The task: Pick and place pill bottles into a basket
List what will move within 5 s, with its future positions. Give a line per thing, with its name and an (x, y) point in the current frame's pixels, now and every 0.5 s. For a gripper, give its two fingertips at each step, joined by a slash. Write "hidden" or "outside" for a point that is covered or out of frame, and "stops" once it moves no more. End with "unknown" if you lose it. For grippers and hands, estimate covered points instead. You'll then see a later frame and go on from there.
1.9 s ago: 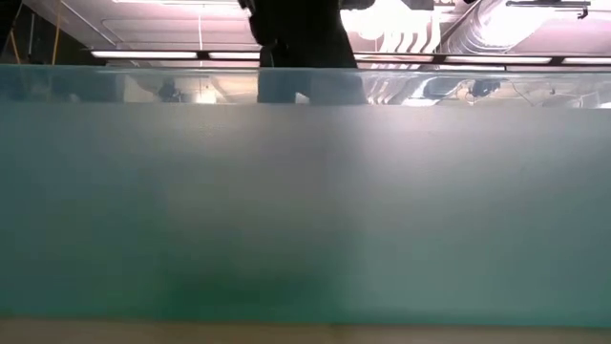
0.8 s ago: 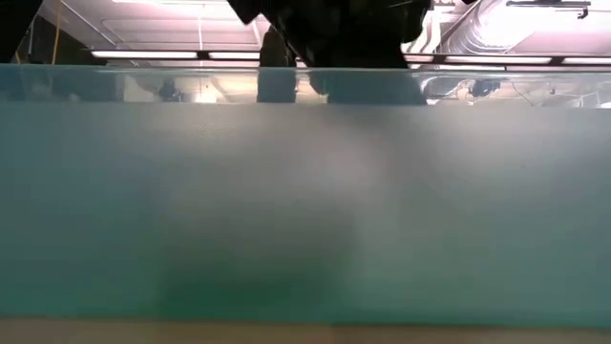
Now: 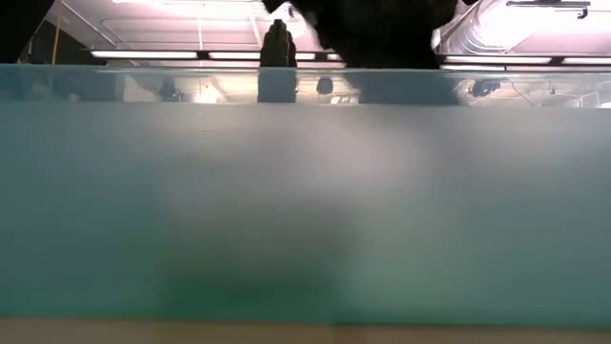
left gripper: (458, 201)/(406, 205) (468, 201)/(416, 205) (473, 201)/(420, 205) (483, 190)/(409, 196) (425, 115)/(358, 119) (291, 75)/(258, 72) (229, 60)/(221, 53) (153, 73)/(134, 64) (102, 106)/(66, 100) (97, 152)/(44, 152) (101, 174)/(46, 174)

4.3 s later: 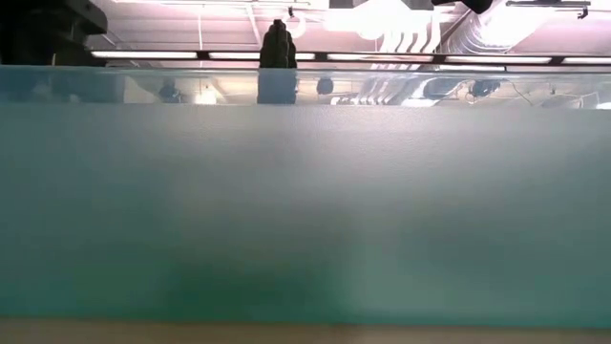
left gripper: (95, 143)/(43, 143) (99, 165)/(45, 165) (103, 187)/(47, 187) (105, 205)/(48, 205) (105, 214)/(48, 214) (104, 220)/(49, 220) (101, 222)/(54, 222) (97, 224)/(59, 224) (95, 225)/(62, 225) (102, 204)/(69, 204) (155, 146)/(121, 146)

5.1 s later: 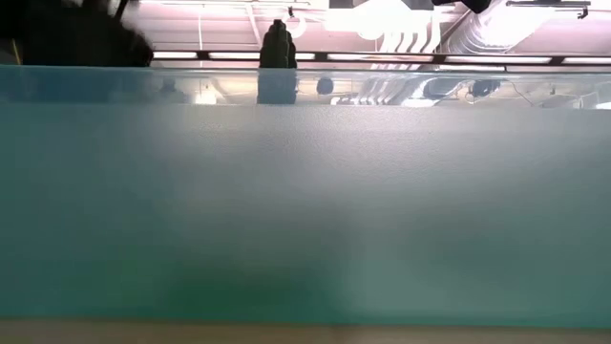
white pill bottle: hidden hidden (270, 10) (274, 9) (281, 7) (285, 4) (285, 3) (285, 3) (285, 2) (286, 1) (301, 8)
left gripper: (167, 134)/(134, 134) (208, 80)/(189, 78) (249, 27)/(245, 22) (270, 5)/(271, 0) (278, 5)/(278, 0) (284, 4)/(284, 0) (284, 3)/(284, 0) (284, 3)/(284, 0) (284, 3)/(284, 0) (283, 11)/(280, 0) (269, 45)/(272, 10)

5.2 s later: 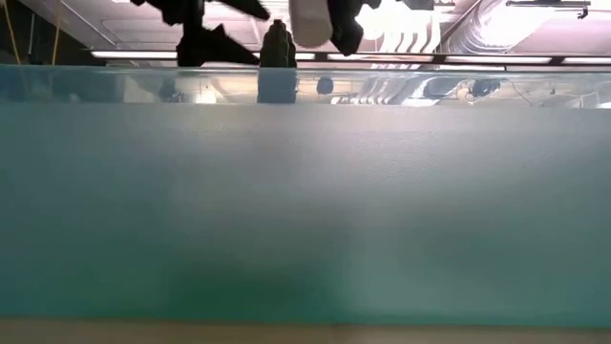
white pill bottle: (310, 13) (338, 45) (285, 83) hidden hidden hidden hidden hidden hidden hidden hidden
left gripper: (261, 63)/(269, 17) (248, 81)/(262, 48) (238, 92)/(249, 66) (231, 100)/(241, 79) (227, 103)/(237, 85) stops
right gripper: outside (318, 10)/(336, 24) (260, 47)/(286, 65) (238, 81)/(270, 100) (246, 110)/(283, 127) (250, 118)/(288, 134) (247, 113)/(293, 134) (245, 121)/(300, 141) (248, 148)/(310, 158) (261, 162)/(320, 167) (243, 141)/(306, 150)

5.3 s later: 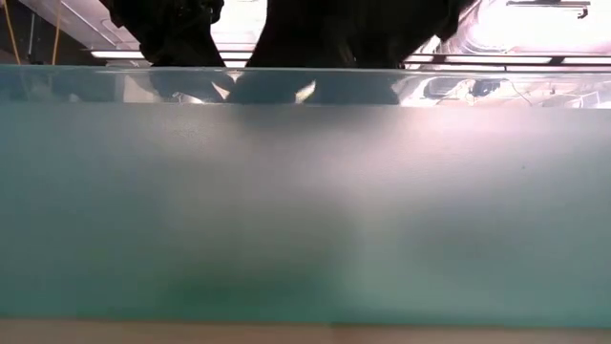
left gripper: (225, 104)/(234, 88) (209, 115)/(224, 99) (156, 149)/(193, 143) (143, 177)/(194, 176) (147, 201)/(196, 201) (156, 217)/(192, 217) (167, 194)/(199, 193) (179, 162)/(209, 159) (214, 96)/(234, 92) (269, 0)/(273, 0) outside
right gripper: (221, 110)/(286, 124) (276, 26)/(298, 21) outside outside outside outside outside outside outside outside outside

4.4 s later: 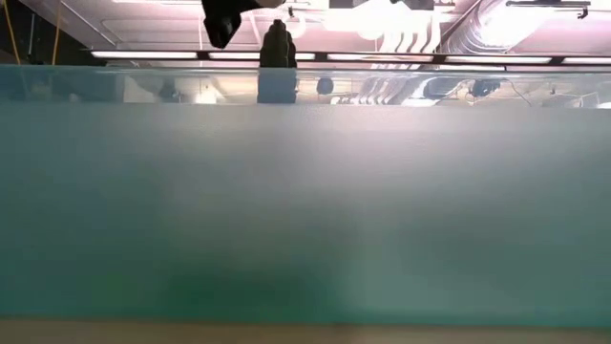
white pill bottle: (272, 0) hidden hidden hidden hidden hidden hidden (343, 9) (346, 43) (344, 89) (339, 129)
left gripper: (269, 0)/(273, 0) outside outside outside outside outside (271, 50)/(267, 15) (225, 105)/(235, 80) (159, 135)/(186, 120) (114, 159)/(154, 150) (105, 167)/(148, 161)
right gripper: outside outside outside outside outside outside outside outside outside (313, 49)/(352, 75) (312, 106)/(355, 124)

